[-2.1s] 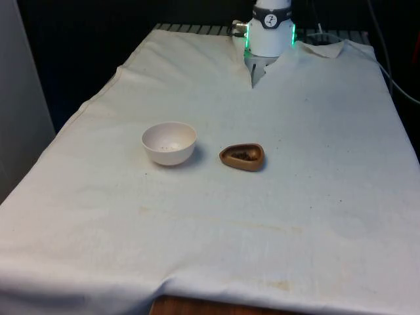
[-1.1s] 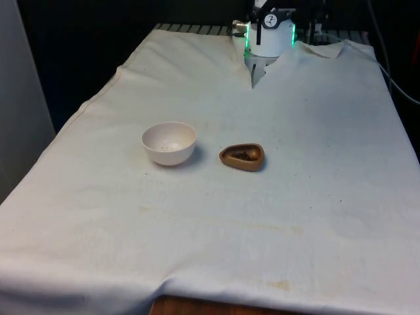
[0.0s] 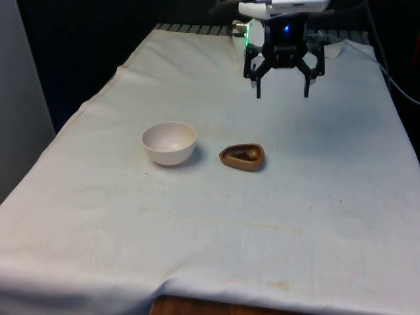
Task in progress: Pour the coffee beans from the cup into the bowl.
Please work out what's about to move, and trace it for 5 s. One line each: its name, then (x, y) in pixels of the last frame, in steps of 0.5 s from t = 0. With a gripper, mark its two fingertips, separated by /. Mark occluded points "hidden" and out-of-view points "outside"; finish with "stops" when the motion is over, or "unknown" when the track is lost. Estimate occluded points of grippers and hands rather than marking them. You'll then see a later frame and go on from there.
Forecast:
gripper: (259, 97)/(306, 96) (259, 117)/(305, 115) (258, 134)/(305, 132) (257, 143)/(303, 142) (254, 145)/(300, 147) (251, 147)/(296, 151) (248, 149)/(294, 154) (246, 151)/(291, 156) (246, 153)/(286, 158) (254, 156)/(275, 160) (259, 157)/(268, 161)

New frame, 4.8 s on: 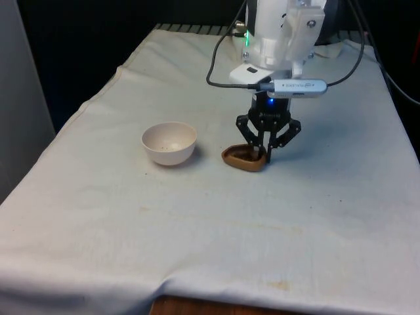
brown wooden cup: (245, 157) (245, 152) (245, 144) (243, 128) (241, 111) (235, 98) (222, 90) (209, 87) (199, 87) (195, 87) (191, 88)
coffee beans: (245, 157) (245, 151) (245, 143) (243, 127) (241, 111) (235, 97) (222, 89) (210, 87) (200, 86) (196, 85) hidden
gripper: (259, 158)/(268, 161) (260, 153)/(268, 156) (261, 144)/(269, 148) (259, 128)/(268, 132) (257, 112)/(267, 116) (252, 98)/(261, 102) (240, 90)/(249, 95) (226, 86)/(236, 91) (215, 85)/(225, 89) (210, 83)/(220, 86) (205, 83)/(216, 85)

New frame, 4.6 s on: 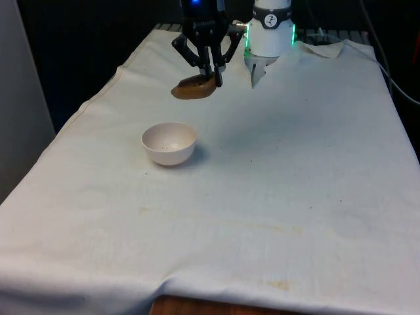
brown wooden cup: (194, 87) (190, 88) (187, 91) (184, 95) (183, 99) (185, 102) (180, 105) (176, 105) (177, 105) (178, 103) (178, 101)
gripper: (209, 83)/(219, 86) (204, 83)/(215, 85) (201, 84)/(211, 86) (197, 86)/(207, 87) (196, 89)/(205, 88) (196, 91)/(204, 90) (190, 93)/(198, 90) (185, 92)/(193, 88) (186, 91)/(193, 87) (185, 89)/(192, 84) (184, 86)/(190, 81)

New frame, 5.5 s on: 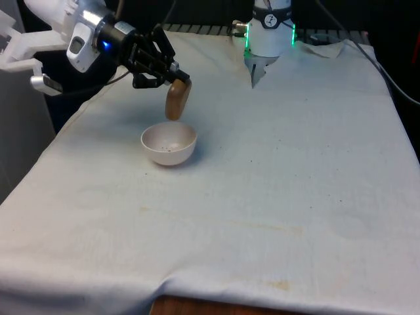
brown wooden cup: (178, 99) (180, 95) (180, 97) (177, 100) (172, 99) (170, 96) (170, 90) (172, 82) (173, 77) (173, 75) (174, 69)
gripper: (183, 83)/(189, 77) (185, 78)/(190, 72) (185, 80)/(190, 74) (182, 83)/(187, 78) (176, 82)/(181, 76) (173, 78)/(178, 72) (172, 72)/(178, 66) (173, 64)/(178, 57) (172, 59)/(178, 52) (172, 57)/(178, 50) (172, 50)/(178, 42)

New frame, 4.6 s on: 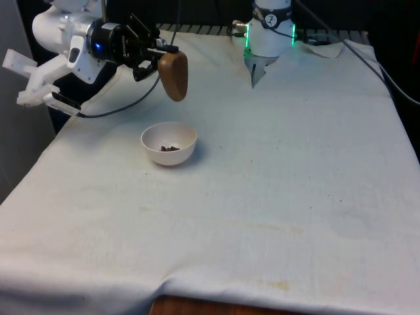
brown wooden cup: (173, 75) (175, 67) (175, 67) (183, 69) (193, 70) (202, 70) (211, 68) (218, 68) (225, 70) (231, 72) (235, 77)
gripper: (172, 57)/(178, 50) (172, 49)/(178, 40) (172, 49)/(178, 40) (182, 50)/(188, 42) (193, 52)/(199, 43) (202, 51)/(209, 43) (213, 49)/(220, 42) (222, 50)/(228, 42) (229, 52)/(236, 44) (237, 54)/(243, 48) (241, 60)/(247, 53)

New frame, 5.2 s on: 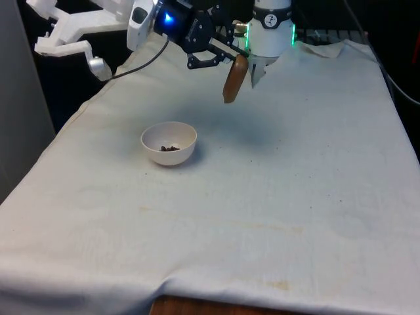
brown wooden cup: (236, 79) (236, 84) (237, 90) (238, 95) (244, 99) (251, 102) (258, 105) (257, 108) (253, 111) stops
gripper: (242, 62)/(249, 56) (244, 69)/(251, 62) (245, 75)/(253, 70) (247, 81)/(255, 76) (253, 87)/(261, 81) (261, 90)/(269, 85) (268, 94)/(277, 89) (268, 98)/(277, 94) (263, 101)/(273, 98) (263, 103)/(272, 100) (266, 104)/(275, 102)

